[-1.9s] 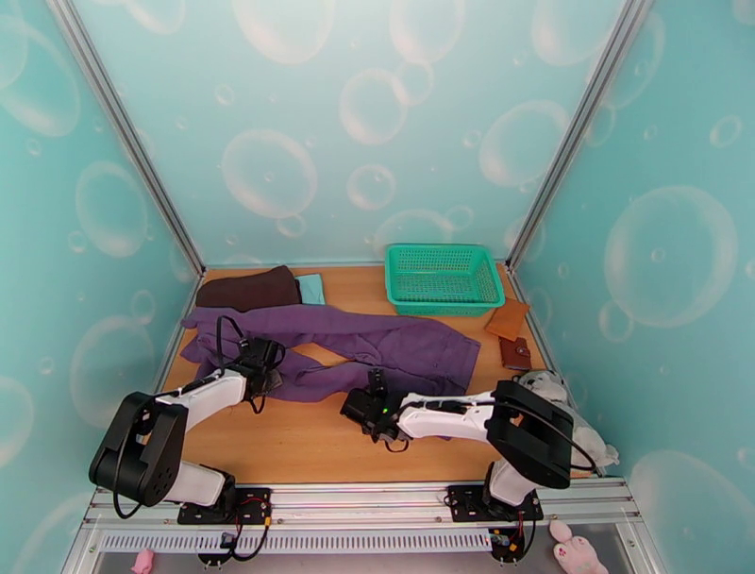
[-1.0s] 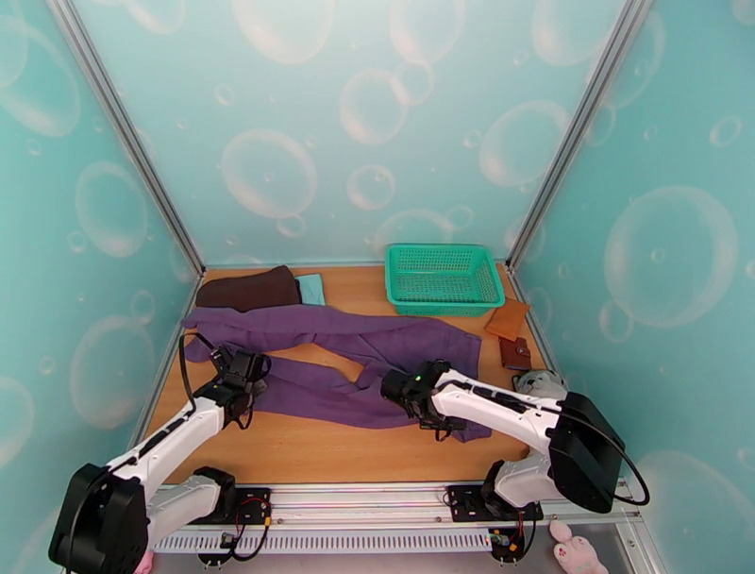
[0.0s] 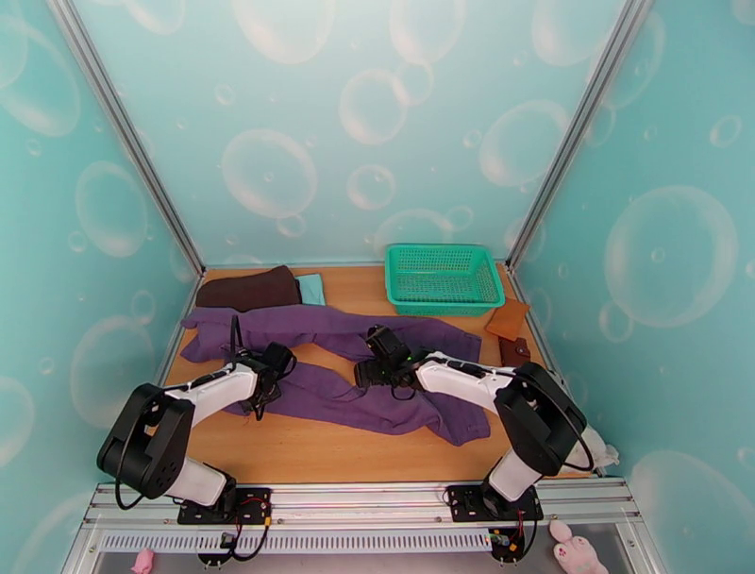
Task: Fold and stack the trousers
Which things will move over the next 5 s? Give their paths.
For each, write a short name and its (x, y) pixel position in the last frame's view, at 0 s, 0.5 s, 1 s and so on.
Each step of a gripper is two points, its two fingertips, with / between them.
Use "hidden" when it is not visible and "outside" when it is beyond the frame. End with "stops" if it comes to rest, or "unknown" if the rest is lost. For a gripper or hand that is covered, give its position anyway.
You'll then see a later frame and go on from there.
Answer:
left gripper: (280, 384)/(274, 389) (276, 383)/(270, 388) (268, 382)/(263, 387) (263, 376)/(258, 381) (268, 379)/(263, 384) (274, 380)/(269, 385) (282, 379)/(277, 384) stops
right gripper: (359, 370)/(359, 385) (377, 370)/(377, 376) (402, 362)/(402, 368) (397, 368)/(397, 374) (354, 384)/(354, 390) (337, 389)/(337, 396) (354, 389)/(354, 396) stops

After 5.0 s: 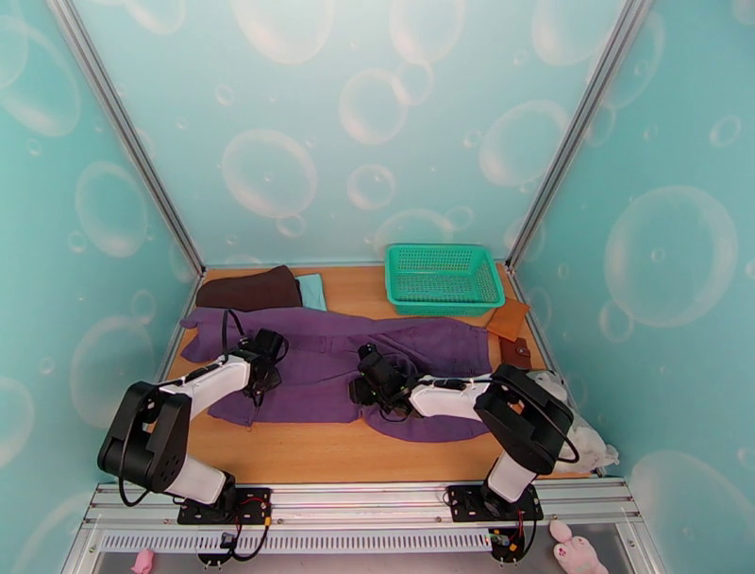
purple trousers: (353, 369) (353, 369) (352, 369) (351, 370) (342, 376) (333, 383) (330, 388) (328, 393) stops
left gripper: (278, 376)/(274, 380) (281, 371)/(276, 375) (277, 368)/(272, 372) (252, 357)/(247, 361) (219, 351)/(214, 355) (205, 349)/(199, 354) (227, 349)/(219, 358) (250, 348)/(238, 361) (232, 324)/(227, 341) (211, 320)/(209, 335) (197, 317)/(197, 327)
right gripper: (353, 389)/(353, 396) (350, 387)/(350, 394) (352, 388)/(352, 395) (357, 392)/(357, 399) (346, 406)/(346, 413) (342, 416)/(342, 424) (369, 408)/(368, 419) (396, 399)/(394, 415) (407, 346)/(405, 363) (402, 340)/(400, 356) (398, 343)/(397, 359)

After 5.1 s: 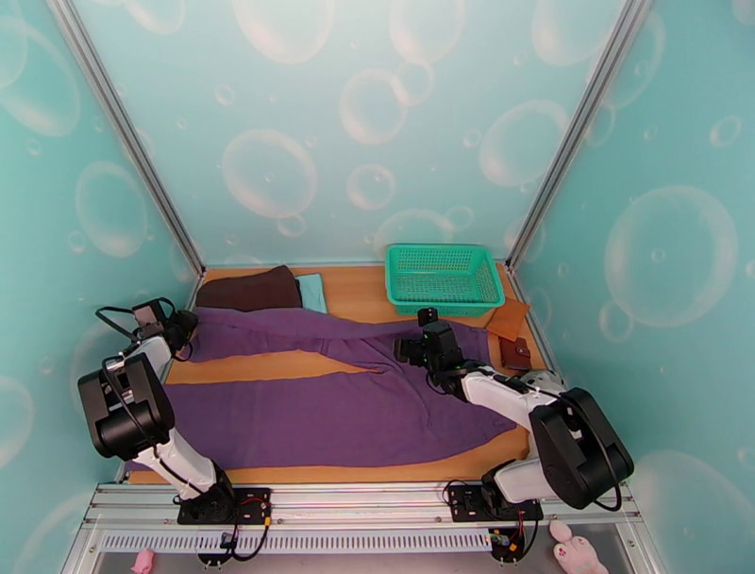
left gripper: (195, 317)/(195, 325) (196, 317)/(196, 321) (192, 316)/(192, 320) (182, 311)/(182, 316) (179, 314)/(179, 318) (182, 318)/(182, 322) (186, 317)/(186, 321) (186, 309)/(186, 314) (193, 306)/(192, 314) (258, 289)/(256, 306) (312, 329)/(312, 343)
right gripper: (398, 344)/(396, 359) (395, 348)/(395, 359) (395, 353)/(395, 360) (403, 355)/(402, 361) (411, 350)/(410, 356) (411, 343)/(410, 348) (408, 328)/(407, 333) (407, 344)/(406, 348) (408, 363)/(406, 369) (410, 321)/(406, 335) (409, 331)/(406, 342)

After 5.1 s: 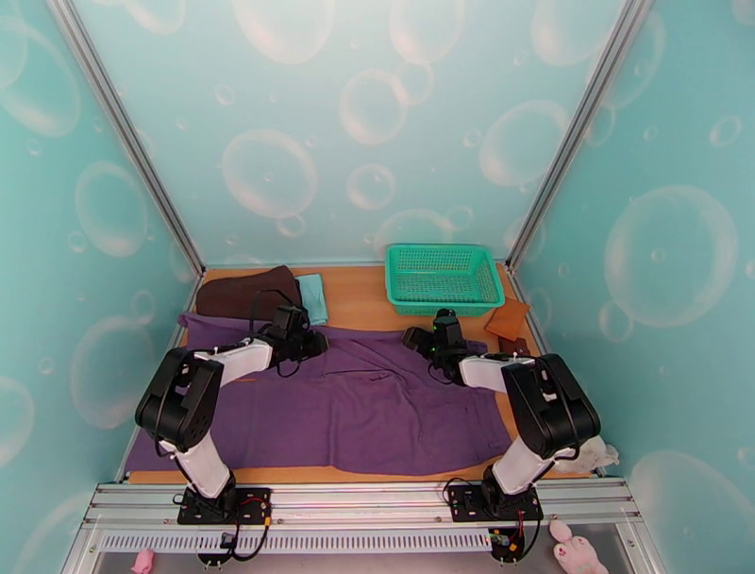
left gripper: (323, 337)/(323, 351) (330, 327)/(329, 338) (337, 317)/(334, 326) (343, 307)/(340, 313) (268, 307)/(265, 315) (192, 307)/(190, 318) (194, 318)/(191, 327) (196, 329)/(192, 336) (184, 317)/(182, 323) (176, 309)/(175, 313) (178, 313)/(176, 318)
right gripper: (408, 333)/(406, 344) (408, 335)/(406, 345) (407, 338)/(406, 346) (407, 340)/(406, 347) (385, 354)/(385, 361) (363, 367)/(363, 374) (362, 368)/(362, 375) (361, 368)/(361, 375) (360, 369)/(360, 376) (374, 362)/(374, 369) (410, 345)/(408, 354)

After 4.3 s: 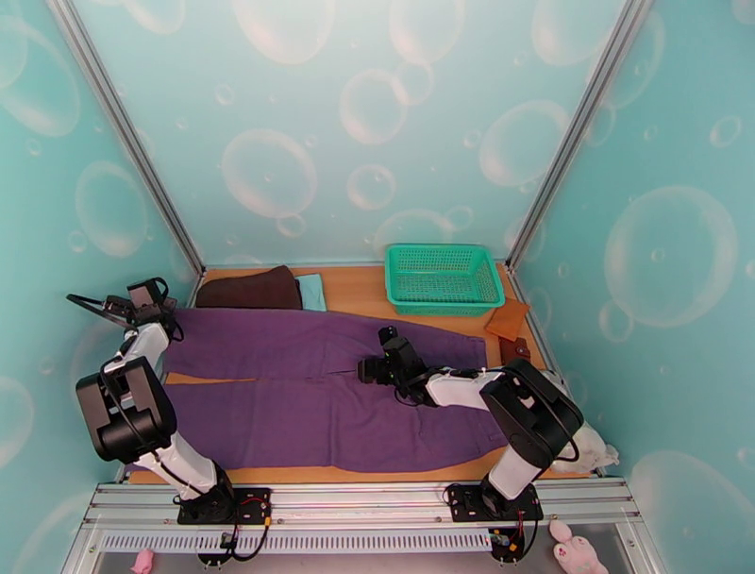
left gripper: (176, 307)/(175, 312) (177, 311)/(176, 316) (178, 316)/(177, 320) (179, 319)/(178, 324) (179, 319)/(178, 324) (178, 318)/(177, 323) (171, 318)/(170, 322) (156, 318)/(155, 322) (145, 311)/(144, 315) (132, 341)/(132, 346) (123, 359)/(123, 363)
right gripper: (360, 369)/(360, 376) (396, 352)/(394, 360) (431, 336)/(429, 345) (460, 323)/(457, 334) (462, 327)/(459, 337) (464, 332)/(461, 338) (468, 333)/(466, 338) (478, 330)/(475, 334) (487, 315)/(485, 321) (493, 330)/(491, 336) (492, 346)/(490, 352)

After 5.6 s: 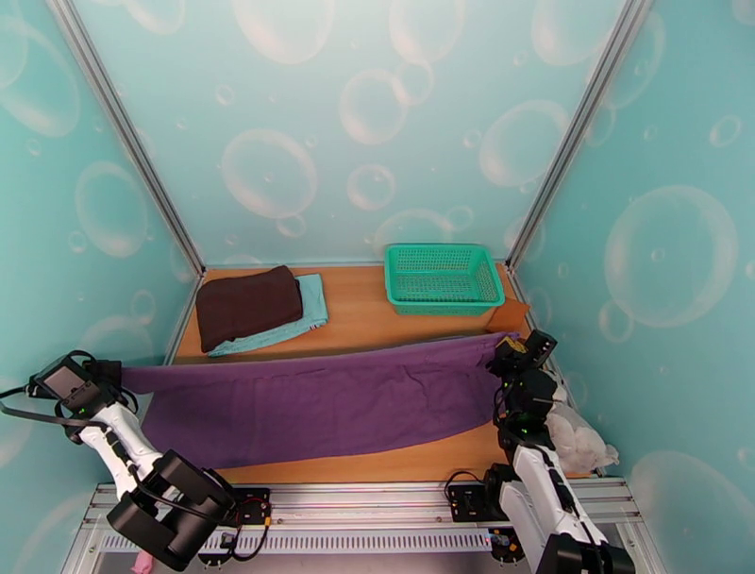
purple trousers: (319, 405) (319, 409) (319, 411) (320, 411) (321, 411) (314, 403) (304, 392) stops
left gripper: (120, 367)/(120, 372) (126, 395)/(126, 400) (131, 411)/(131, 415) (141, 393)/(148, 400) (213, 368)/(215, 381) (251, 366)/(247, 375) (246, 362)/(242, 370) (280, 355)/(276, 373) (297, 388)/(291, 406) (285, 394)/(277, 412) (278, 394)/(270, 412)
right gripper: (493, 357)/(491, 363) (497, 370)/(495, 376) (503, 380)/(502, 385) (500, 373)/(501, 386) (424, 367)/(426, 383) (356, 365)/(356, 375) (353, 356)/(352, 365) (423, 361)/(420, 377) (457, 380)/(451, 396) (449, 389)/(446, 405) (449, 396)/(447, 411)

